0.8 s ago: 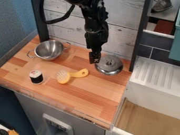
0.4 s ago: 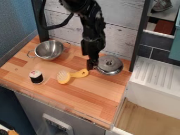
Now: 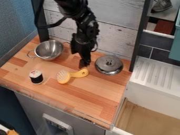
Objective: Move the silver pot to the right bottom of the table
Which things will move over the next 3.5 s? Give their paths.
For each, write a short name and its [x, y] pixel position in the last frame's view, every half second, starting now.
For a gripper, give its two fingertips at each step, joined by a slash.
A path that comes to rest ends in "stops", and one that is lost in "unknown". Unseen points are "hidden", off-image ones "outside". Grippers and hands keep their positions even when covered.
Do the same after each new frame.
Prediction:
silver pot: [49, 50] [49, 50] [48, 50] [47, 50] [50, 53] [62, 47] [75, 60] [86, 78]
black robot gripper: [81, 68]/[76, 56] [69, 64]/[62, 54] [61, 62]/[53, 53] [57, 61]/[53, 56] [57, 63]/[55, 61] [68, 59]/[67, 56] [80, 74]/[79, 70] [90, 92]/[88, 88]

